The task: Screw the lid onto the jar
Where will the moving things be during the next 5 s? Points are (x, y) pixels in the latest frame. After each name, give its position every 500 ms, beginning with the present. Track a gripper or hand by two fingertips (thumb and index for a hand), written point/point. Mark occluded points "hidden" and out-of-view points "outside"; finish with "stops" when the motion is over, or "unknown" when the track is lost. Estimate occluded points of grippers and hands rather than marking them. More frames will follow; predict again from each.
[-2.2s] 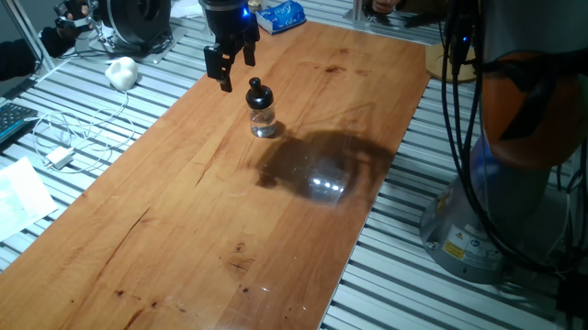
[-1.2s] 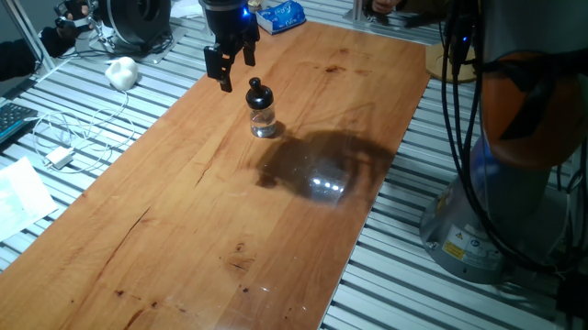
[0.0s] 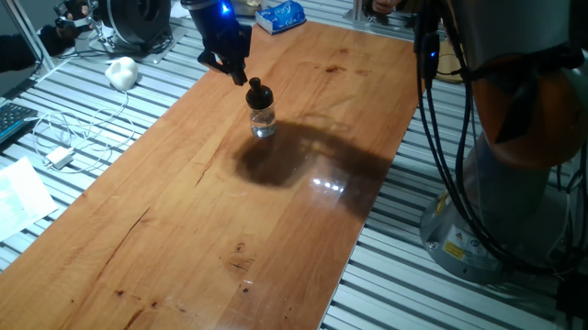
hand on the left: (71, 16)/(85, 8) (71, 16)/(85, 8) (71, 16)/(85, 8) (70, 15)/(85, 8) (61, 11)/(76, 5) (47, 5)/(61, 1) (45, 3)/(58, 1) (51, 5)/(62, 2) (51, 5)/(62, 2) (55, 5)/(66, 2) (58, 7)/(70, 2)
gripper: (239, 83)/(243, 80) (241, 81)/(241, 81) (241, 81)/(241, 81) (240, 81)/(240, 81) (240, 81)/(240, 81) (241, 82)/(241, 82) (241, 81)/(241, 81) (245, 85)/(251, 76) (243, 81)/(252, 69) (242, 81)/(252, 68) (245, 85)/(255, 72)

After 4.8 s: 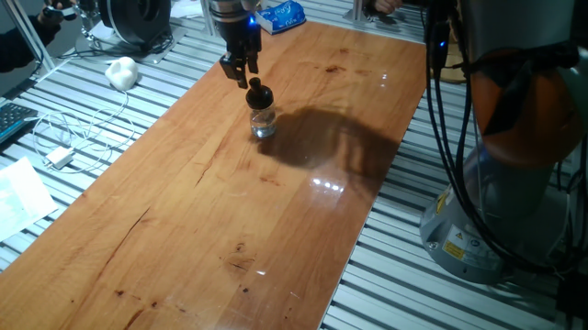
hand on the right: (396, 6)/(383, 9) (391, 11)/(379, 12) (378, 32)/(366, 32) (335, 74)/(325, 71) (280, 107)/(269, 101) (276, 113)/(251, 113) (275, 117)/(247, 119) stops

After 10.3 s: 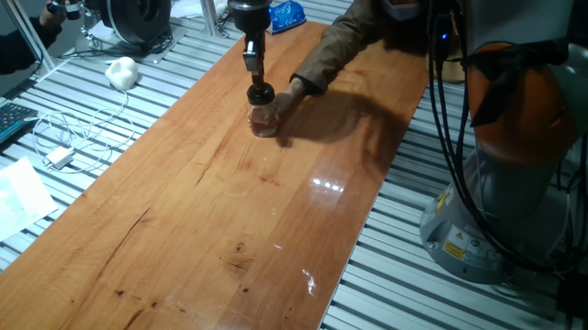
gripper: (257, 80)/(259, 74) (258, 82)/(260, 76) (257, 82)/(260, 75) (255, 82)/(260, 71) (252, 82)/(257, 70) (249, 85)/(254, 71) (247, 90)/(256, 68) (250, 94)/(257, 75) stops

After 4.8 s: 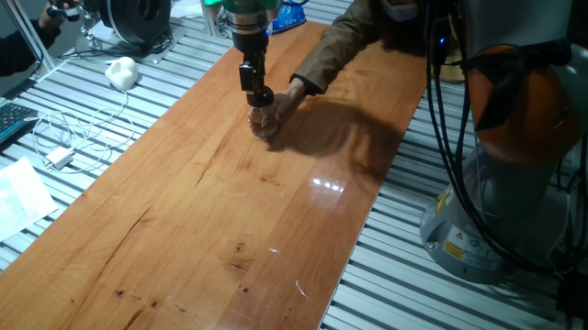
gripper: (253, 97)/(261, 74) (253, 98)/(261, 74) (253, 99)/(261, 76) (255, 101)/(261, 83) (256, 104)/(262, 87) stops

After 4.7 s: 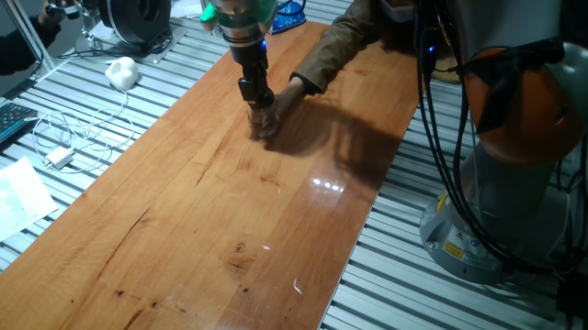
gripper: (257, 106)/(263, 90) (257, 106)/(267, 90) (256, 106)/(270, 90) (254, 105)/(272, 91) (253, 104)/(273, 92) stops

